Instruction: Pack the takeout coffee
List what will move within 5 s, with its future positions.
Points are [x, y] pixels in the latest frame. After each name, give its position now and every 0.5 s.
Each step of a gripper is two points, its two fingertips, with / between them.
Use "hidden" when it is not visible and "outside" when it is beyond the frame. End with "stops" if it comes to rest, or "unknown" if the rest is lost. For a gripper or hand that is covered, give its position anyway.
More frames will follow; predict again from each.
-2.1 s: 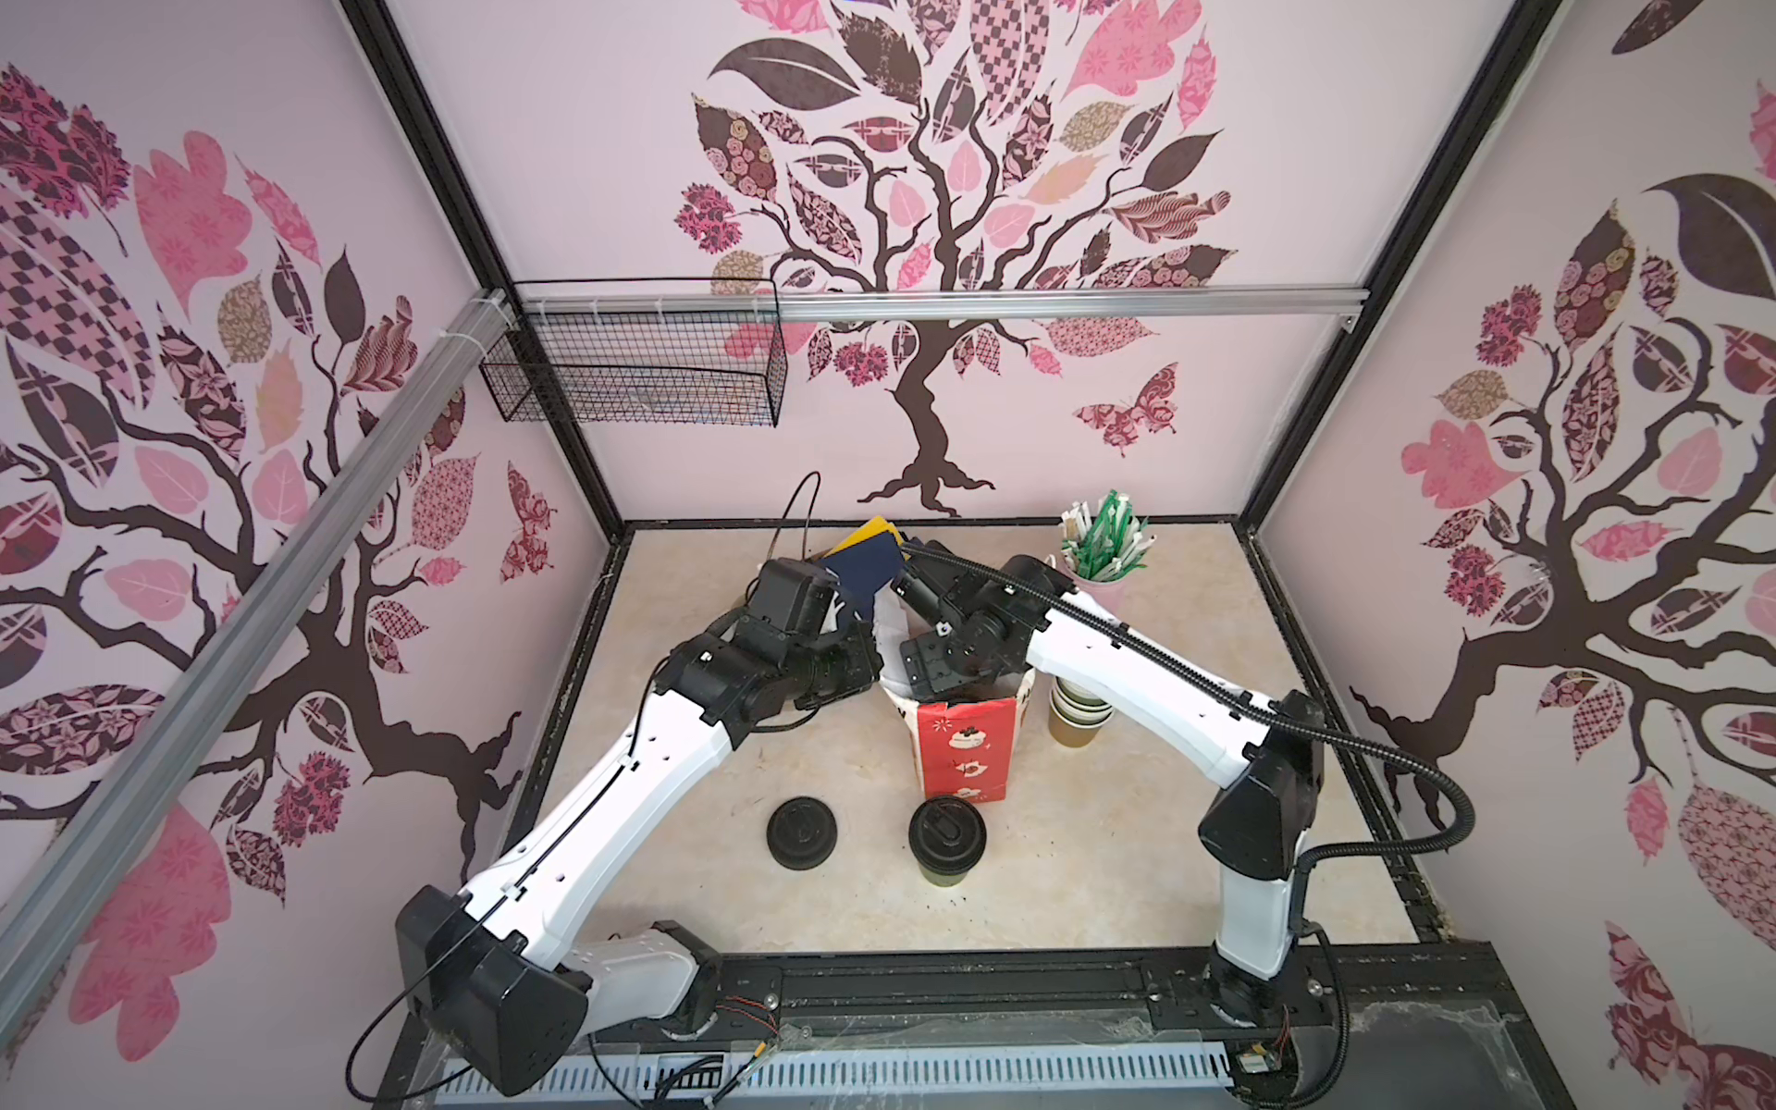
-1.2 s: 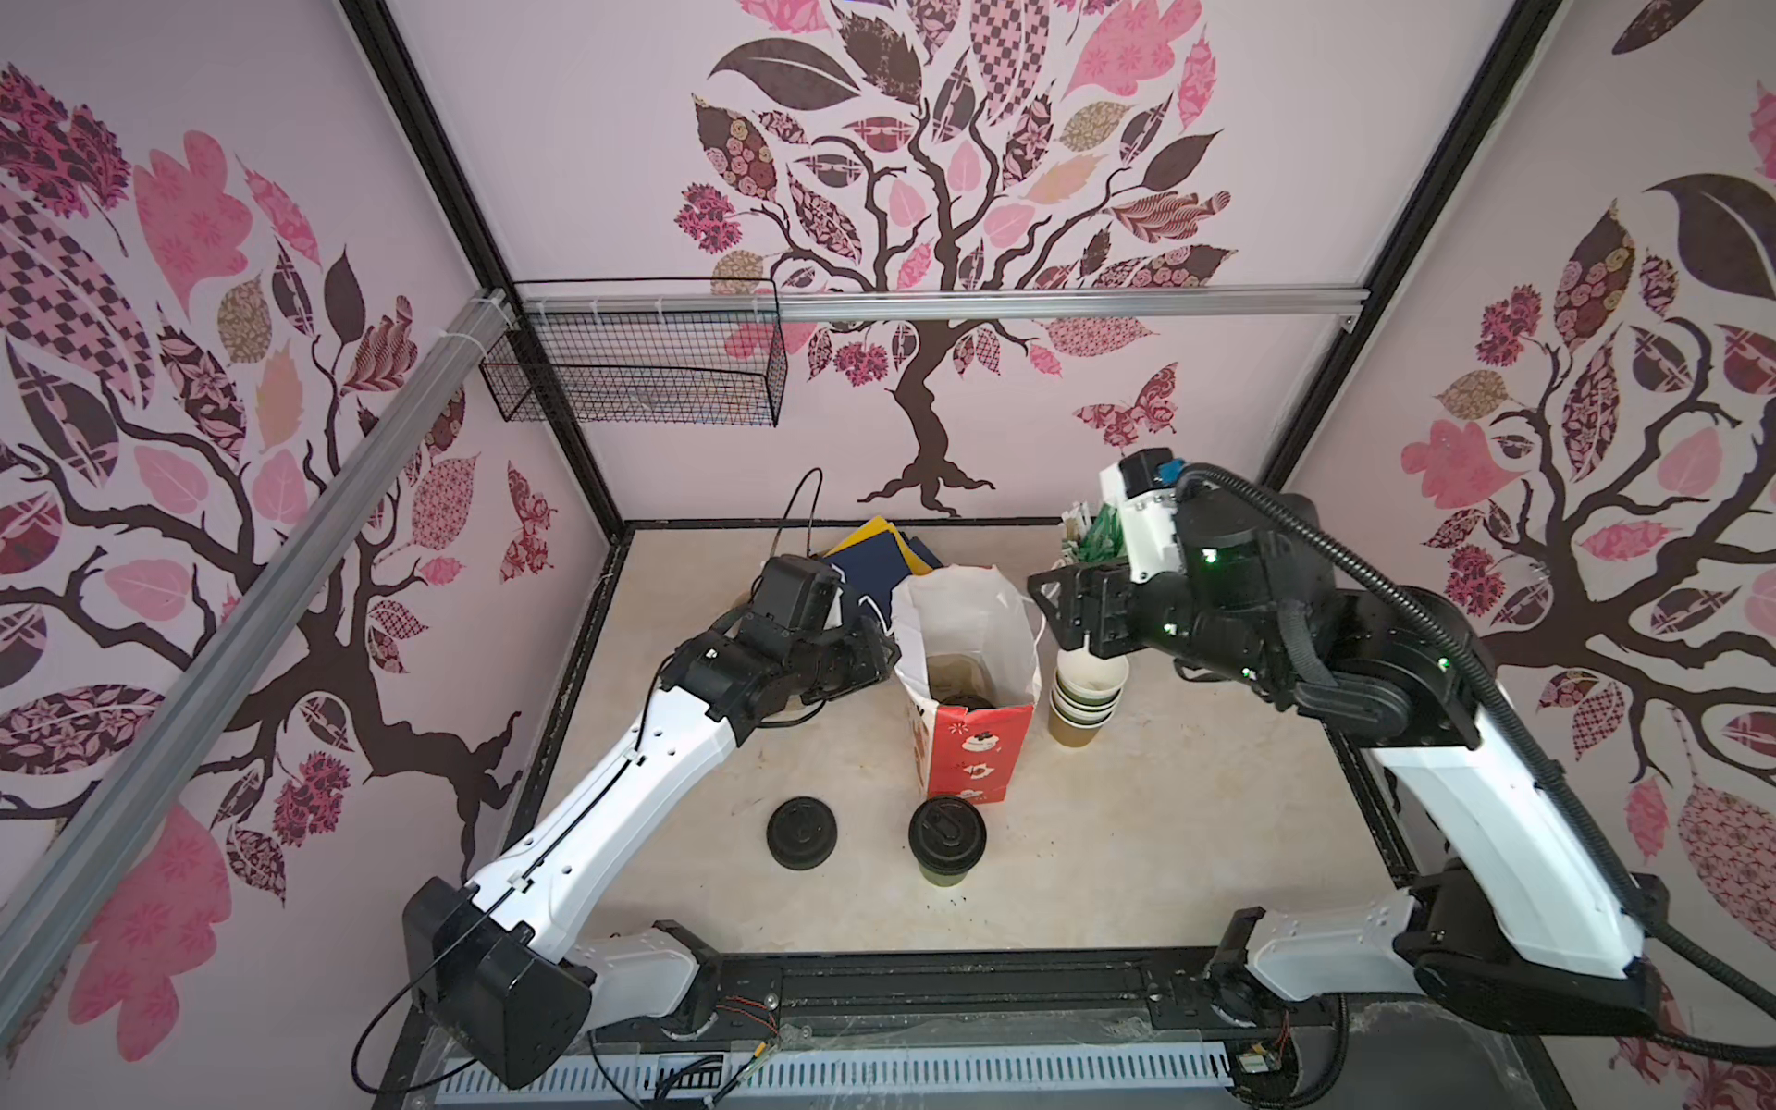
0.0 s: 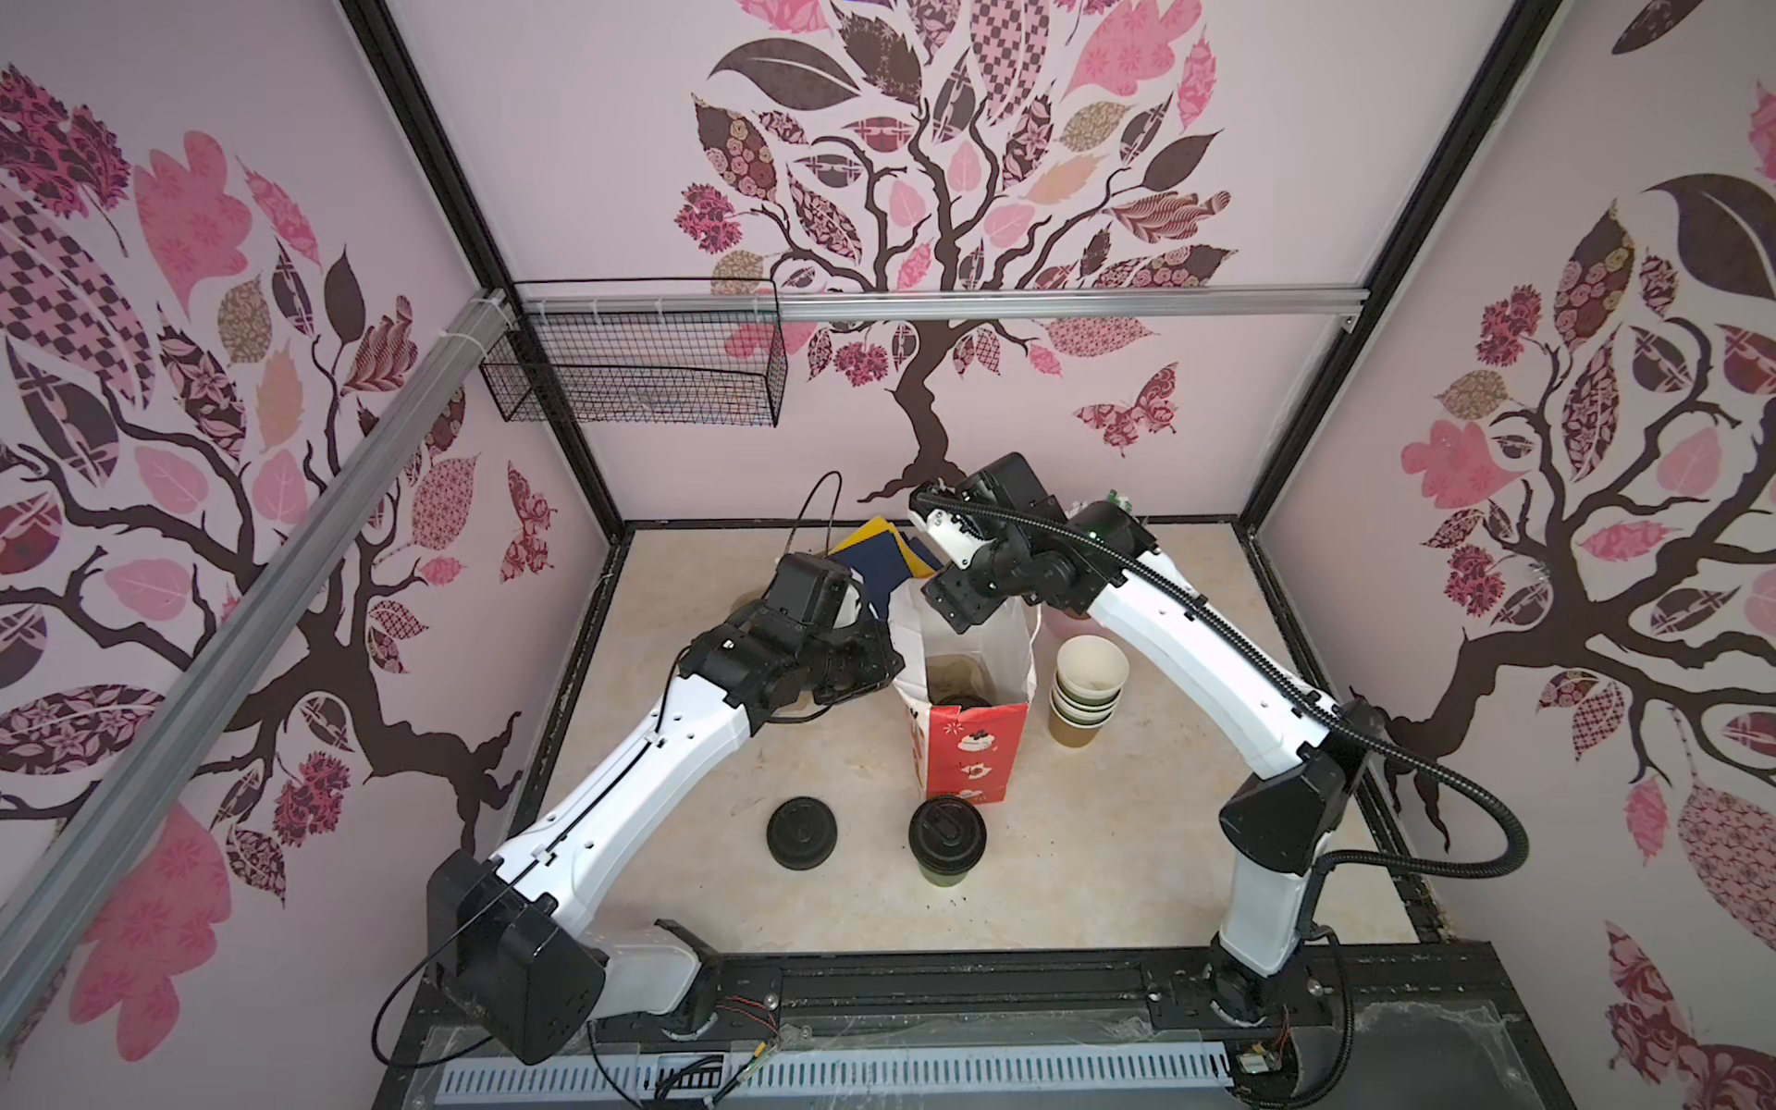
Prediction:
coffee cup with black lid: [963, 716] [963, 716] [963, 716] [967, 716] [971, 716] [971, 713] [968, 714] [950, 716] [926, 710] [919, 697] [919, 697]
robot's left gripper: [900, 664]/[902, 663] [899, 664]/[900, 663] [899, 664]/[900, 663] [875, 653]/[903, 643] [840, 641]/[880, 623] [885, 687]/[930, 667] [887, 679]/[918, 667] [894, 655]/[895, 655] [878, 631]/[879, 631] [846, 608]/[885, 599] [865, 657]/[911, 639]
robot's right gripper: [929, 601]/[972, 557] [930, 590]/[957, 546] [932, 585]/[942, 562] [939, 573]/[940, 570] [948, 568]/[950, 565] [962, 554]/[965, 552] [963, 556]/[966, 553] [968, 572]/[973, 570] [972, 592]/[978, 592] [980, 576]/[1021, 567] [985, 577]/[1012, 563]

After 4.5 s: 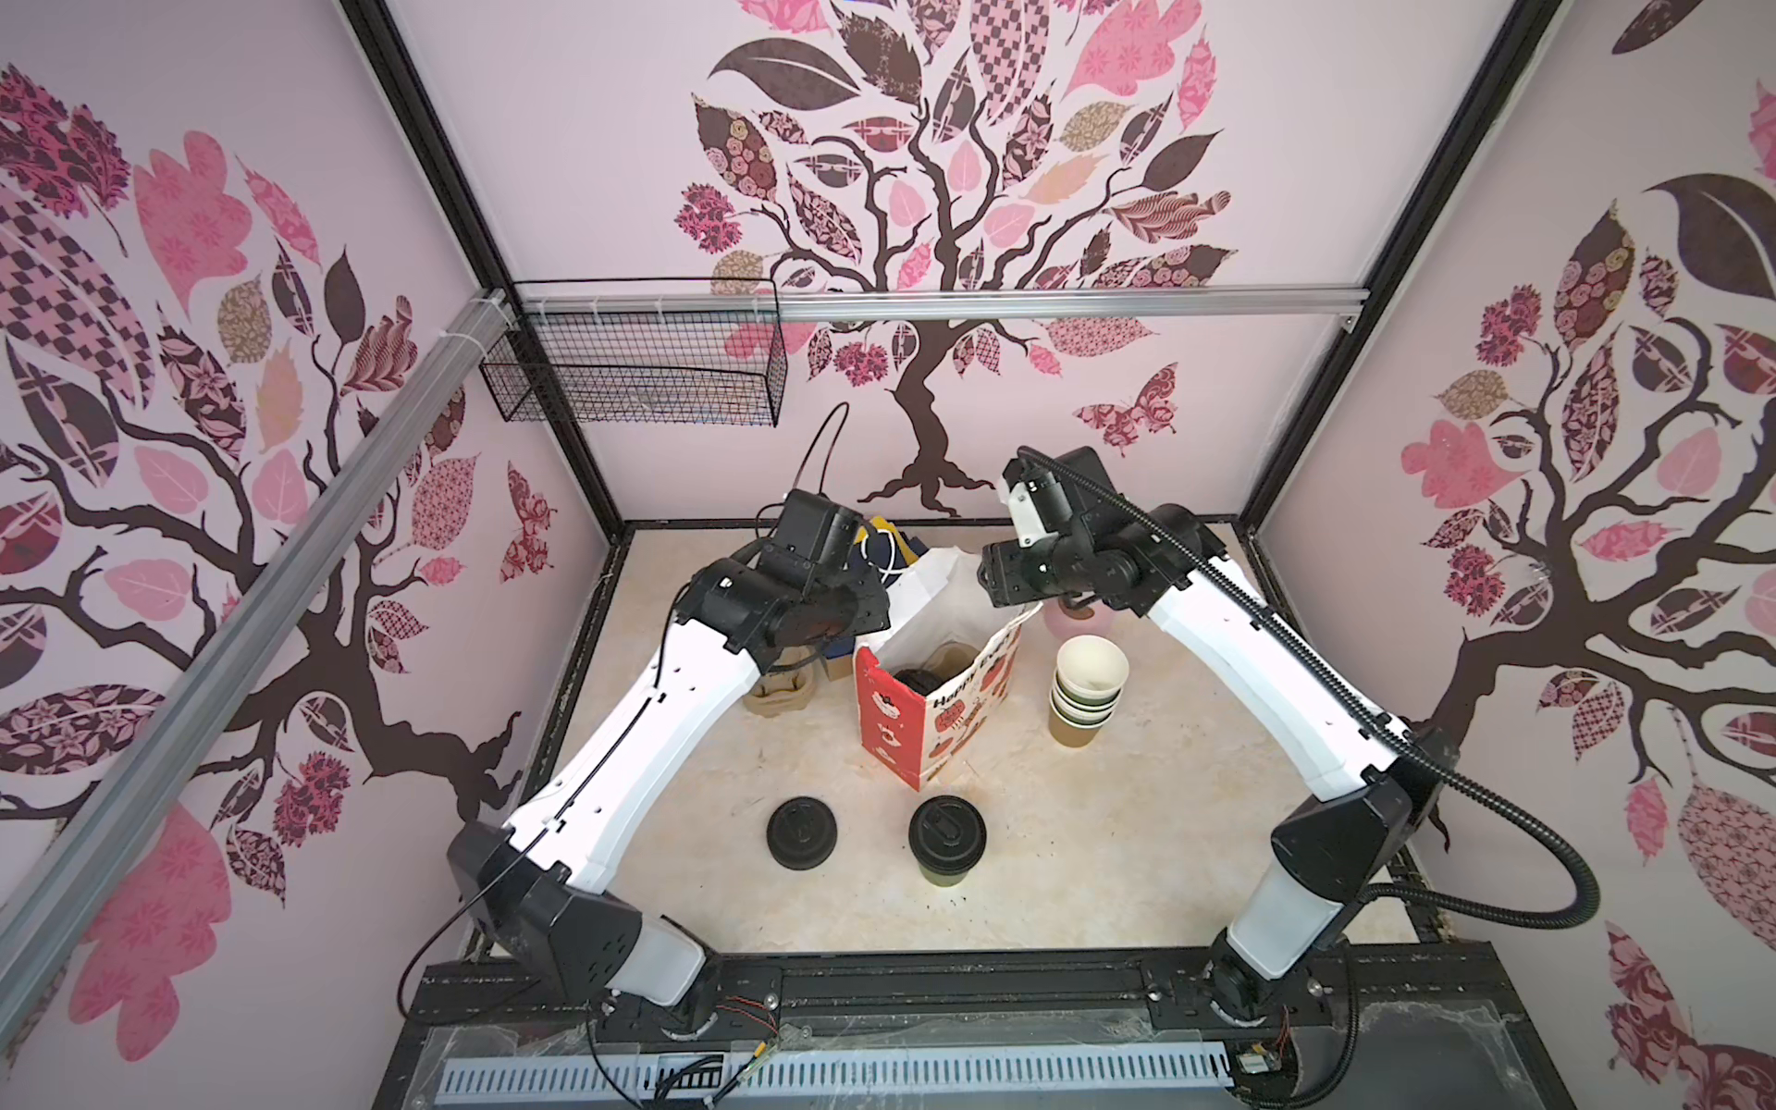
robot's left gripper: [846, 608]/[885, 599] [865, 657]/[911, 639] [873, 681]/[916, 660] [886, 668]/[900, 661] [870, 662]/[872, 661] [860, 636]/[863, 636] [836, 625]/[876, 612] [852, 639]/[885, 626] [854, 632]/[855, 632] stops
robot's right gripper: [980, 576]/[1021, 567] [985, 577]/[1012, 563] [988, 559]/[989, 559] [994, 572]/[995, 572] [977, 585]/[996, 583] [993, 576]/[1040, 560] [992, 582]/[1016, 573] [993, 576]/[994, 576] [981, 594]/[982, 594] [983, 614]/[1020, 608] [958, 583]/[988, 558]

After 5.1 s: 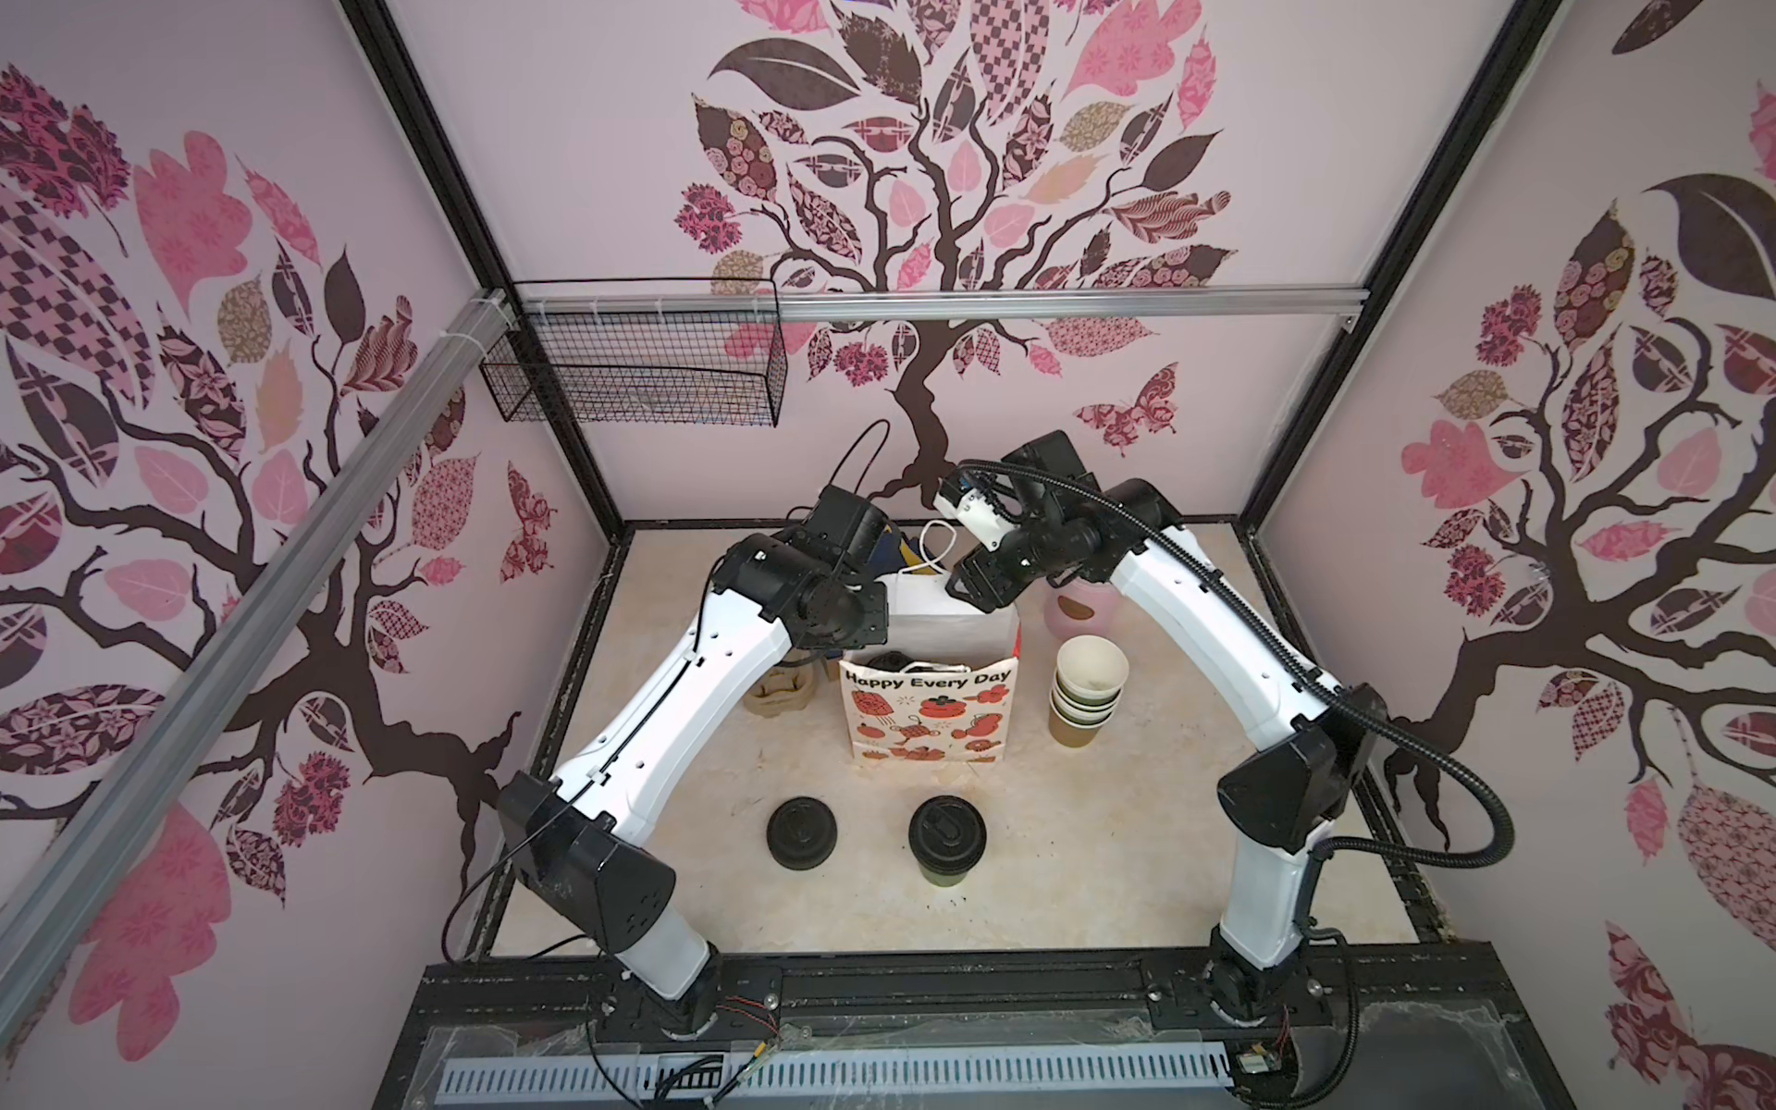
robot's left gripper: [857, 626]/[859, 626] [856, 627]/[857, 627] [858, 627]/[859, 627] [857, 627]/[859, 627] [864, 623]/[865, 623] [874, 615]/[876, 615] [903, 604]/[904, 604] [848, 554]/[907, 553] [786, 638]/[844, 615] [761, 733]/[813, 700] [742, 757]/[790, 716]
robot's right gripper: [950, 590]/[977, 564] [945, 589]/[970, 564] [949, 592]/[975, 563] [951, 588]/[954, 585] [964, 600]/[965, 599] [971, 603]/[972, 603] [992, 622]/[993, 622] [1005, 627]/[1007, 626] [995, 603]/[1032, 597] [969, 716]/[999, 688] [962, 871]/[983, 826]

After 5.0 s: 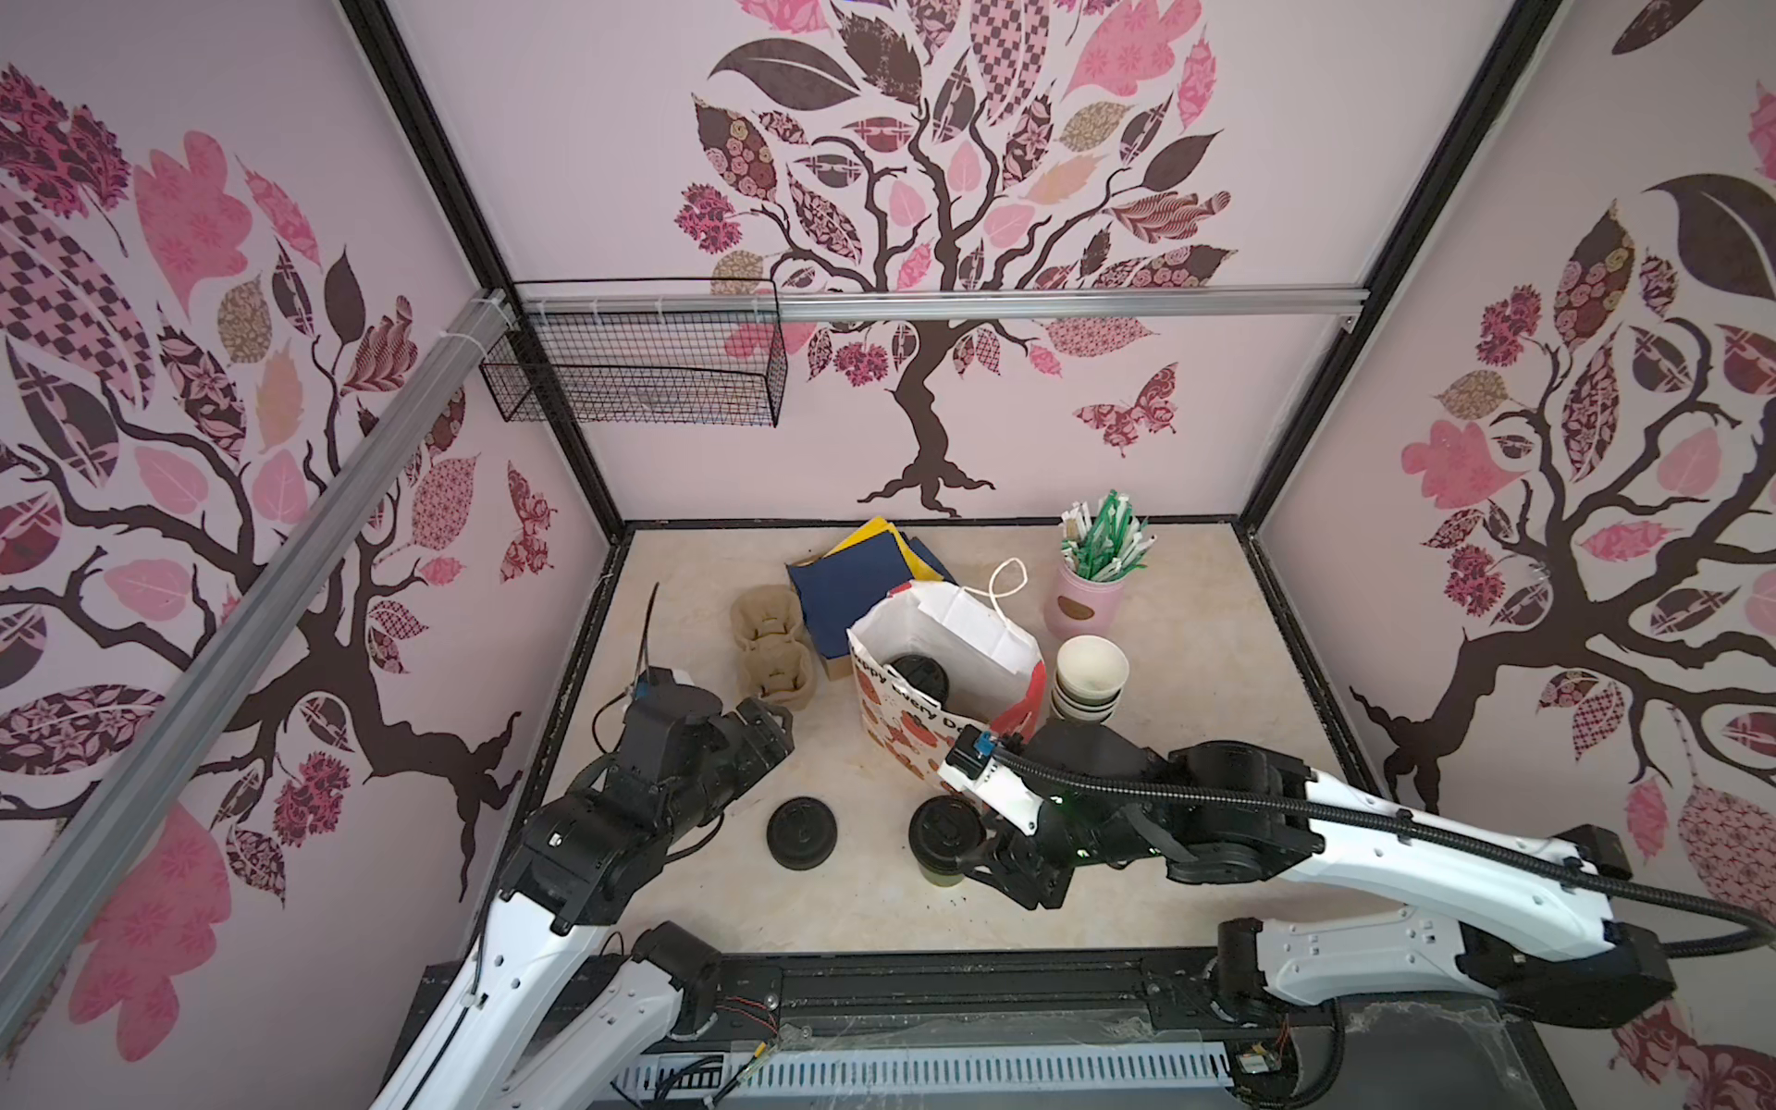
green coffee cup with black lid: [946, 841] hidden hidden hidden [946, 841] [946, 841] [946, 841] [946, 841] [976, 856] [1017, 866] [1050, 847]
robot's left gripper: [742, 757]/[790, 716] [704, 773]/[750, 725] [626, 773]/[677, 717] [650, 771]/[702, 719] [658, 770]/[709, 719] [659, 765]/[710, 714] [661, 763]/[712, 713] [663, 760]/[714, 710] [667, 755]/[718, 706] [688, 737]/[739, 692] [719, 722]/[770, 683]
robot's right gripper: [962, 871]/[983, 826] [925, 921]/[941, 868] [885, 875]/[915, 827] [907, 862]/[951, 819] [924, 843]/[976, 804] [919, 843]/[974, 803] [918, 847]/[969, 808] [922, 848]/[972, 810] [945, 863]/[988, 825] [996, 874]/[1044, 840] [1031, 832]/[1083, 811]

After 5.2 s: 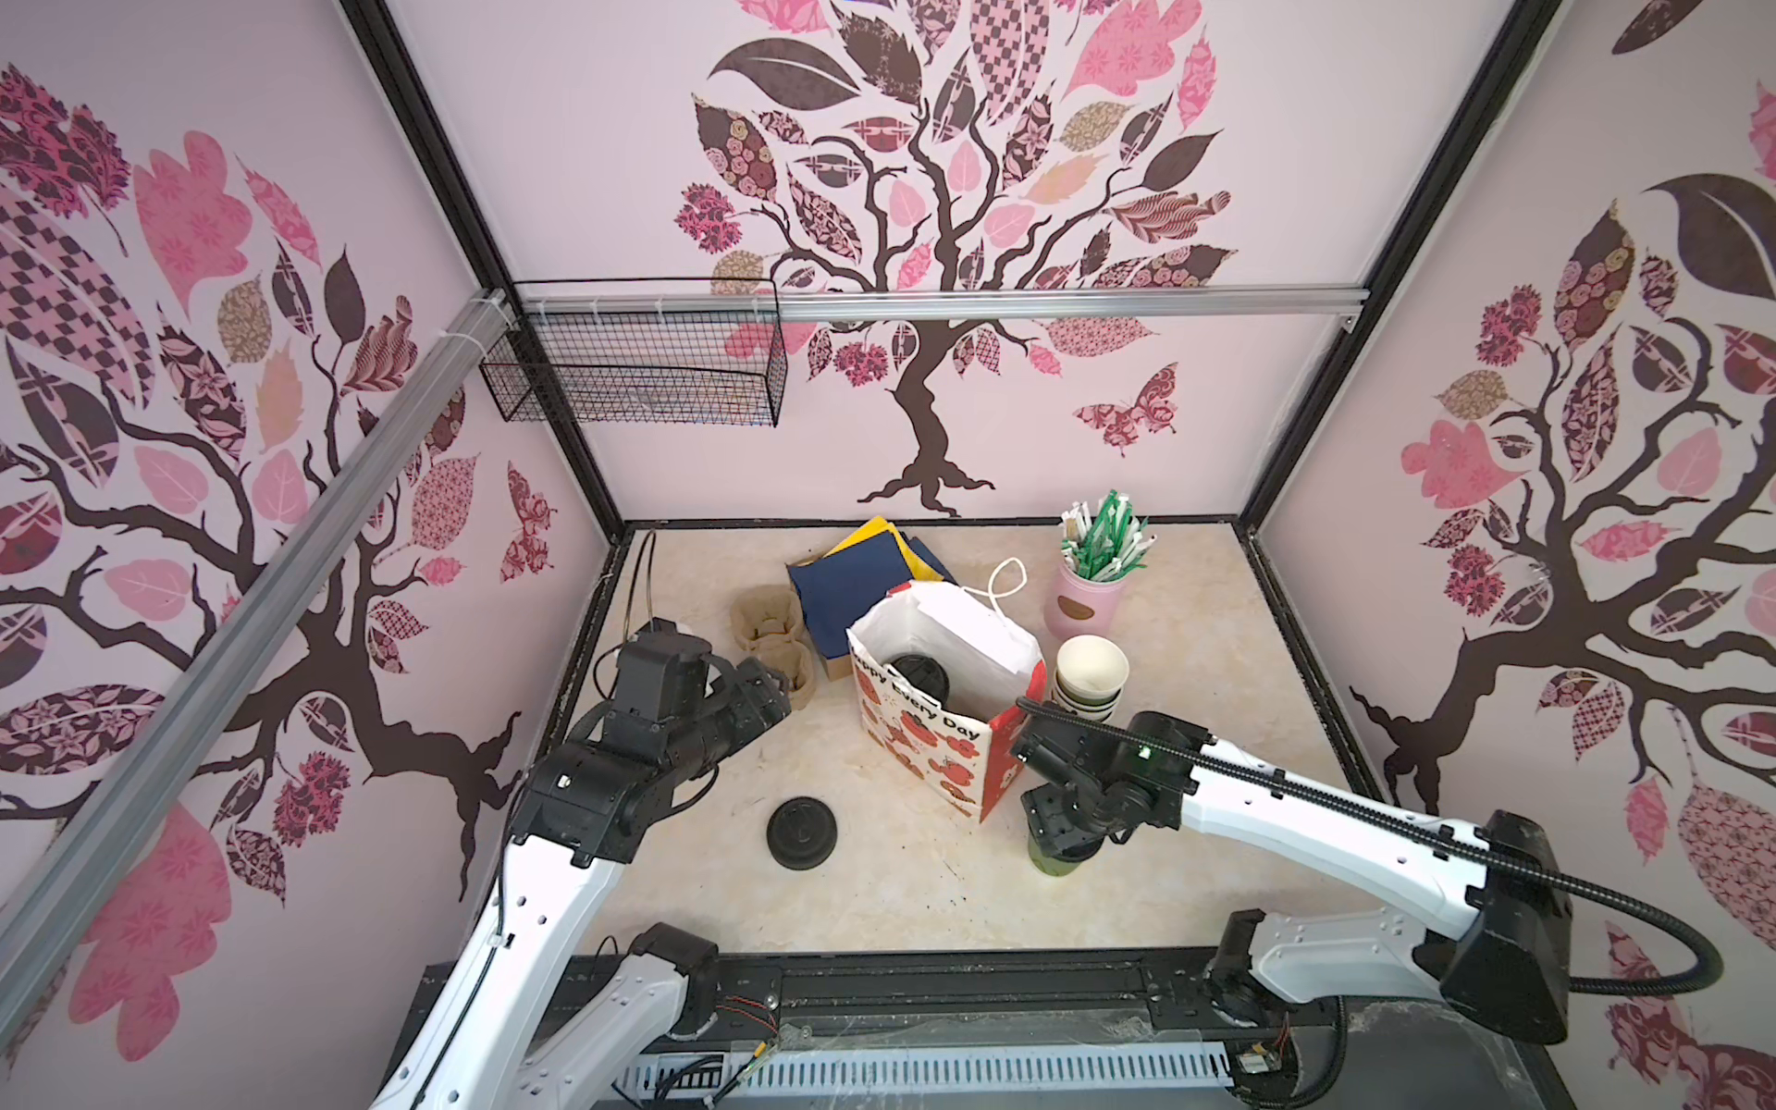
green coffee cup with black lid: [1060, 832] [1060, 832] [1060, 832] [1066, 828] [1095, 808] [1127, 780] [1135, 702] [1102, 622] [996, 652] [973, 661] [960, 666]
robot's left gripper: [734, 716]/[785, 680] [750, 699]/[801, 666] [765, 674]/[814, 643] [797, 677]/[846, 649] [840, 686]/[890, 651] [877, 669]/[907, 648] [887, 668]/[894, 664] [880, 671]/[896, 662] [863, 677]/[904, 653] stops
robot's right gripper: [1037, 827]/[1091, 808] [1035, 829]/[1092, 808] [1036, 833]/[1093, 813] [1039, 832]/[1091, 814] [1069, 832]/[1122, 816] [1105, 776]/[1165, 766] [1129, 701]/[1192, 693] [1101, 628]/[1163, 612] [991, 655]/[1042, 626] [950, 675]/[995, 643] [943, 668]/[987, 639]

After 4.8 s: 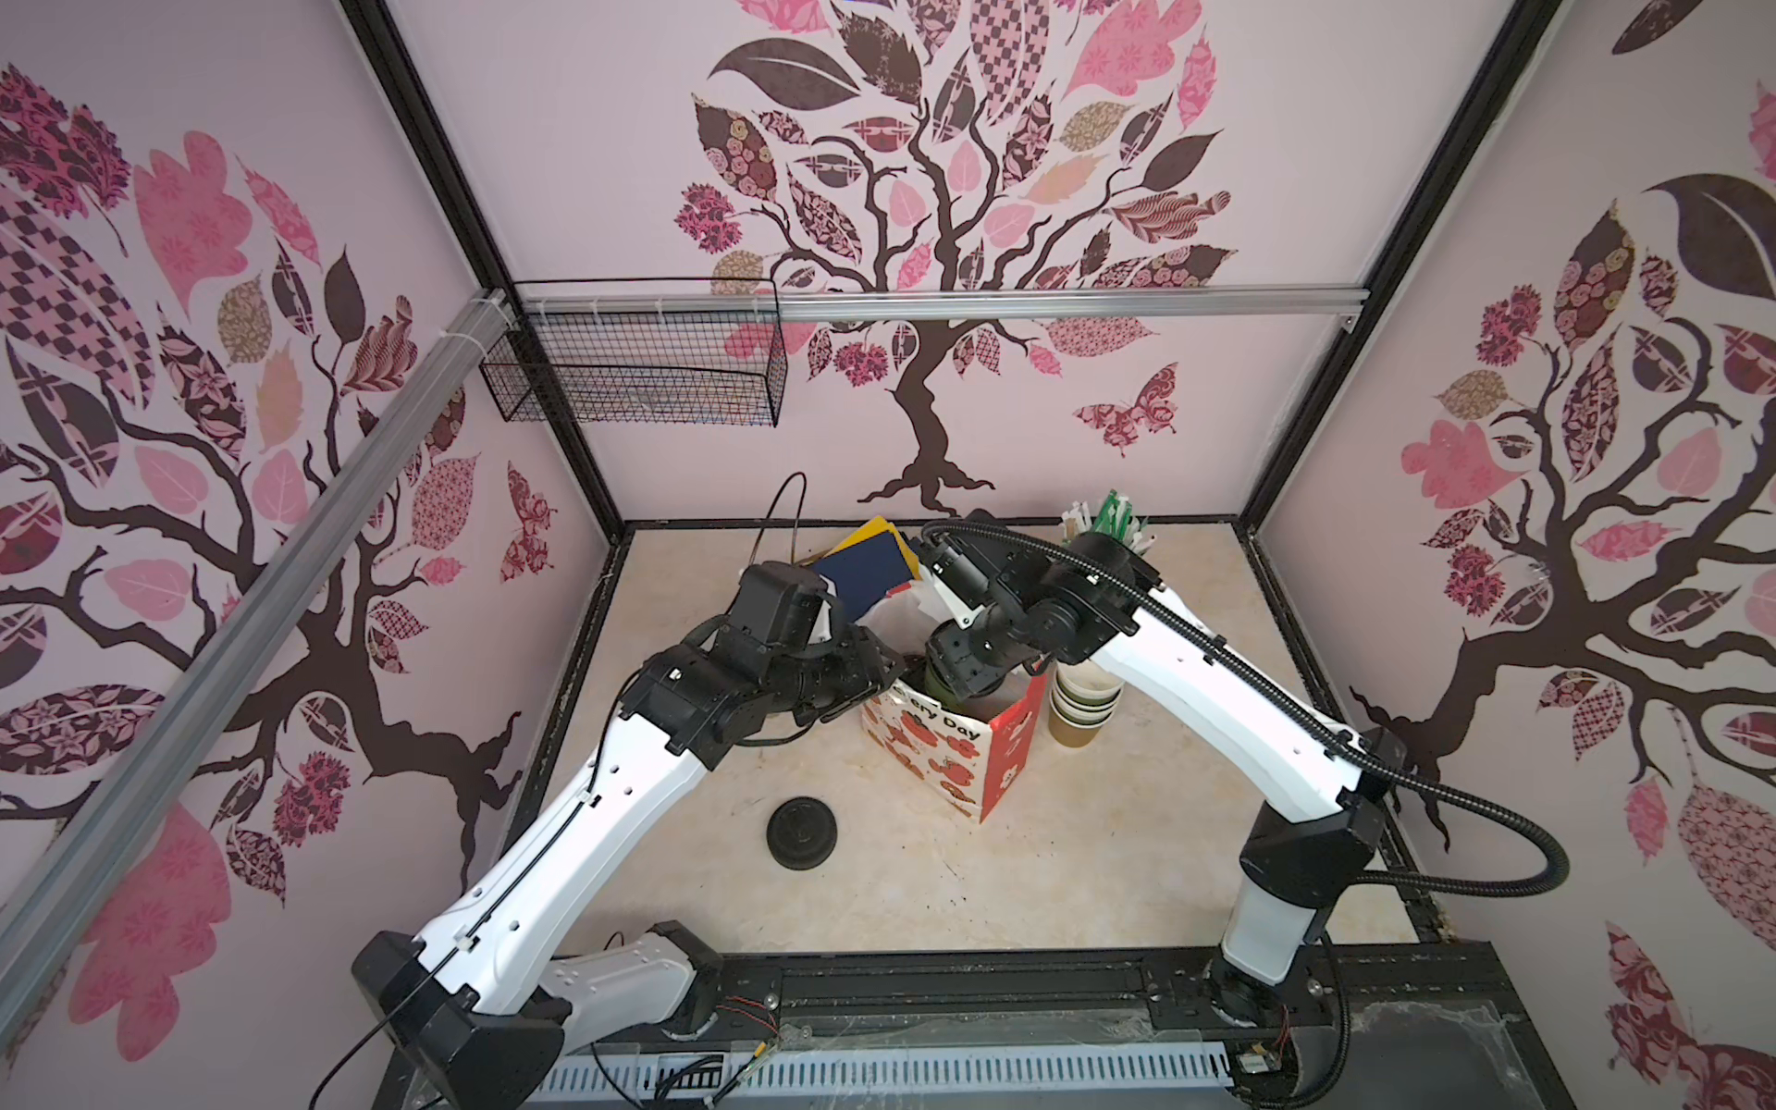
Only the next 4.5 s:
green coffee cup with black lid: [960, 666] [960, 671] [960, 682] [960, 694] [962, 698] [964, 702] [966, 706] [966, 709] [968, 721] [968, 729]
robot's left gripper: [874, 680]/[904, 663] [867, 683]/[903, 662] [873, 685]/[890, 676] [872, 690]/[885, 684] [870, 691]/[896, 678] [846, 688]/[888, 667] [878, 696]/[911, 678] [895, 698]/[897, 696] [872, 699]/[874, 698] [874, 702]/[875, 701]
robot's right gripper: [943, 667]/[988, 638] [942, 668]/[986, 640] [944, 674]/[987, 646] [948, 695]/[990, 666] [948, 704]/[989, 674] [937, 703]/[977, 674] [937, 706]/[977, 675] [944, 713]/[983, 683] [946, 736]/[987, 705] [936, 711]/[980, 683]

